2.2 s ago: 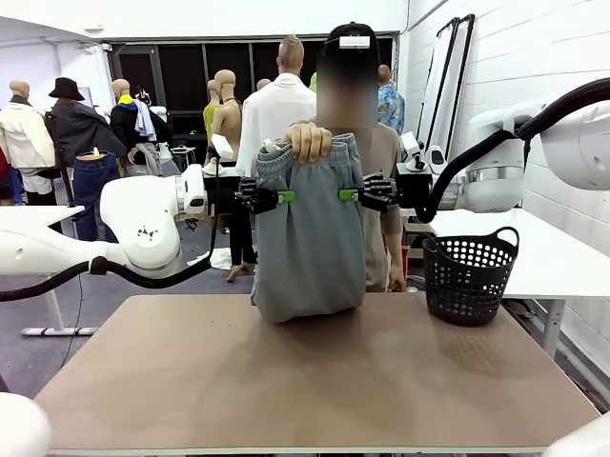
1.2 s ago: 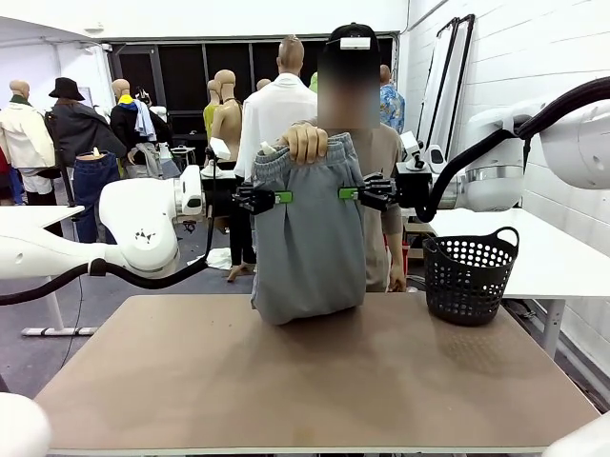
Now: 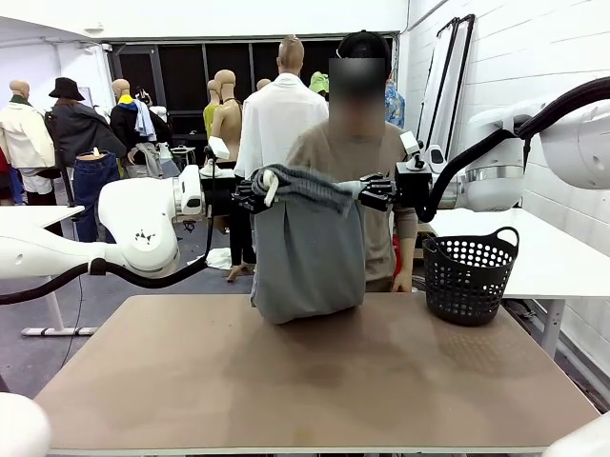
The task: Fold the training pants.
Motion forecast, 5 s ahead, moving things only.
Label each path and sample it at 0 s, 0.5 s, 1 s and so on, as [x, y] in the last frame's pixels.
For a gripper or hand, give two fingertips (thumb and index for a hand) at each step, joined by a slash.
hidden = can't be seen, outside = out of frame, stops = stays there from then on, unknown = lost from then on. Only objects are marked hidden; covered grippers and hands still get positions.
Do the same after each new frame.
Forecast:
hand on the left: [310, 246]/[305, 262] [310, 276]/[310, 290] [310, 276]/[310, 290] [304, 274]/[306, 288] [302, 267]/[304, 280] [303, 244]/[307, 255] [305, 221]/[309, 229] [307, 220]/[311, 228] [309, 228]/[314, 238] [310, 263]/[314, 274] [308, 250]/[313, 261]
hand on the right: [394, 290]/[400, 302] [361, 291]/[359, 305] [358, 290]/[356, 304] [357, 291]/[355, 304] [354, 283]/[350, 294] [351, 252]/[346, 262] [349, 221]/[342, 229] [347, 220]/[341, 228] [347, 233]/[340, 243] [347, 274]/[342, 285] [345, 259]/[338, 269]

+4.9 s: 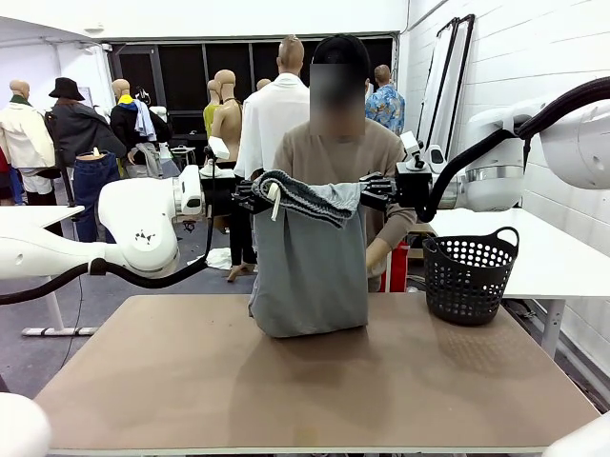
hand on the left: [309, 254]/[314, 265] [306, 235]/[311, 244] [304, 225]/[309, 235] [305, 231]/[310, 240] [306, 236]/[311, 246] [308, 226]/[312, 234] [309, 215]/[314, 223] [310, 203]/[315, 211] [304, 177]/[311, 183] [290, 156]/[294, 162] [279, 155]/[284, 164]
hand on the right: [345, 264]/[338, 274] [344, 239]/[337, 248] [343, 227]/[336, 236] [344, 235]/[337, 245] [345, 244]/[338, 254] [349, 229]/[343, 239] [354, 215]/[347, 224] [358, 201]/[351, 208] [354, 178]/[348, 183] [351, 157]/[345, 164] [347, 155]/[345, 172]

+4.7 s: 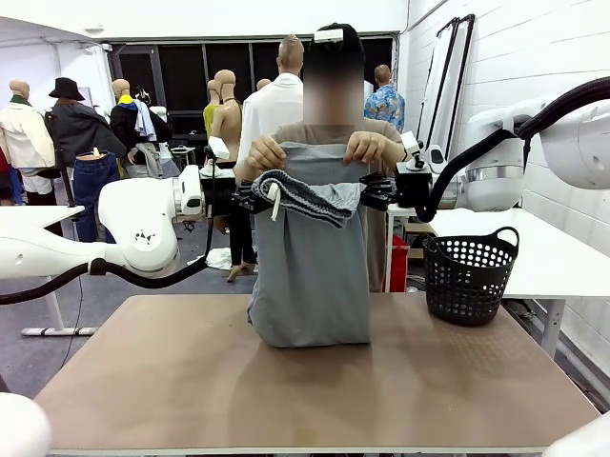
hand on the left: [283, 150]/[285, 158] [280, 159]/[286, 168] [290, 167]/[297, 168] [307, 160]/[316, 149] [311, 163]/[313, 173] [290, 153]/[295, 134] [295, 162]/[308, 169] [303, 181]/[311, 195] [306, 157]/[310, 149] [303, 154]/[300, 139] [294, 158]/[289, 147]
hand on the right: [351, 150]/[345, 160] [344, 158]/[344, 177] [338, 165]/[339, 176] [341, 157]/[341, 167] [344, 155]/[341, 159] [332, 155]/[331, 159] [331, 155]/[330, 160] [336, 152]/[335, 158] [338, 157]/[334, 159] stops

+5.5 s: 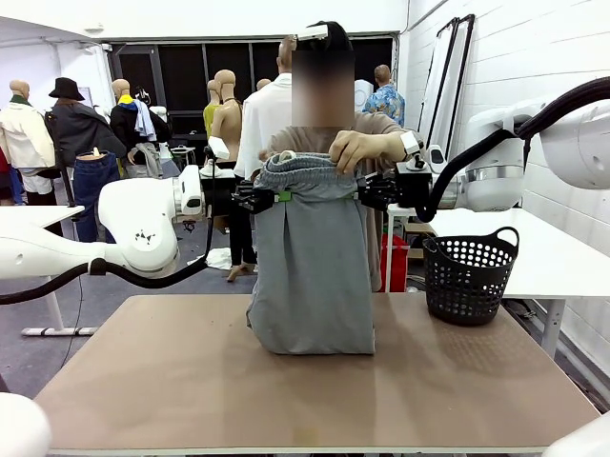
hand on the left: [286, 162]/[278, 155] [296, 161]/[292, 149] [318, 162]/[322, 164] [318, 163]/[322, 170] [317, 163]/[320, 172] [317, 162]/[320, 171] [317, 162]/[320, 171] [317, 162]/[319, 171] [317, 161]/[320, 170] stops
hand on the right: [336, 157]/[334, 161] [337, 154]/[334, 158] [338, 154]/[335, 156] [336, 152]/[334, 156] [344, 144]/[347, 145] [380, 190]/[383, 183] [401, 275]/[411, 284] [399, 279]/[406, 289] [395, 284]/[402, 293] [392, 287]/[399, 296] [391, 288]/[397, 296]
robot's left gripper: [290, 195]/[289, 194] [290, 195]/[289, 194] [290, 195]/[289, 194] [290, 195]/[289, 194] [290, 195]/[289, 194] [289, 195]/[289, 194] [289, 194]/[289, 194] [289, 194]/[289, 194] [289, 195]/[289, 194] [286, 198]/[282, 191] [283, 202]/[273, 188]
robot's right gripper: [340, 191]/[340, 192] [340, 191]/[340, 192] [340, 191]/[340, 192] [340, 191]/[340, 192] [340, 191]/[340, 192] [340, 191]/[340, 192] [340, 191]/[340, 192] [340, 191]/[340, 192] [340, 191]/[340, 192] [342, 187]/[342, 196] [352, 182]/[353, 198]

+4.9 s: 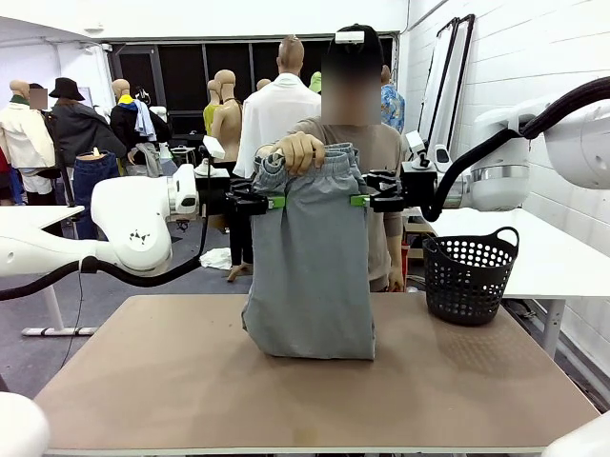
robot's left gripper: [284, 201]/[275, 189] [270, 199]/[259, 183] [262, 199]/[249, 184] [258, 197]/[244, 182] [246, 195]/[232, 180] [245, 189]/[235, 176] [242, 200]/[233, 185] [244, 201]/[234, 186] [248, 202]/[238, 187] [250, 203]/[241, 188] [254, 205]/[245, 191]
robot's right gripper: [350, 183]/[351, 198] [359, 180]/[360, 196] [370, 177]/[370, 192] [378, 180]/[377, 193] [375, 181]/[375, 194] [371, 182]/[370, 195] [367, 183]/[365, 196] [365, 184]/[364, 196] [364, 181]/[362, 192] [358, 184]/[357, 193] [361, 180]/[361, 188]

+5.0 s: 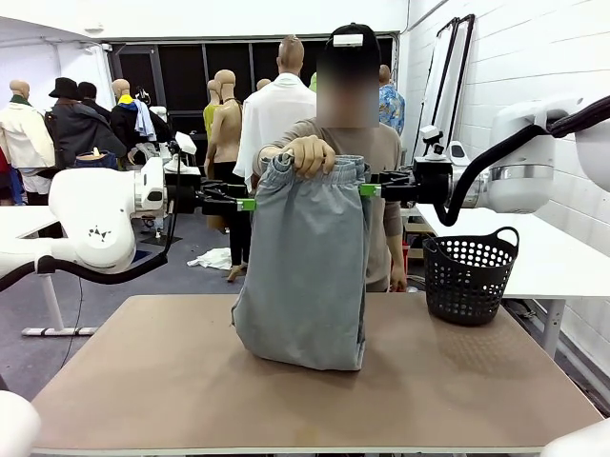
robot's left gripper: [254, 205]/[245, 191] [256, 205]/[247, 191] [257, 204]/[248, 190] [257, 205]/[248, 191] [255, 202]/[246, 188] [252, 203]/[244, 189] [258, 210]/[253, 196] [265, 208]/[263, 194] [273, 206]/[270, 194] [279, 207]/[278, 197] [287, 203]/[287, 199]
robot's right gripper: [361, 180]/[361, 188] [362, 182]/[362, 190] [355, 187]/[357, 195] [351, 194]/[351, 202] [351, 203]/[345, 214] [347, 200]/[342, 210] [346, 196]/[341, 206] [340, 194]/[340, 205] [335, 197]/[337, 209] [339, 197]/[341, 209] [339, 192]/[341, 200]

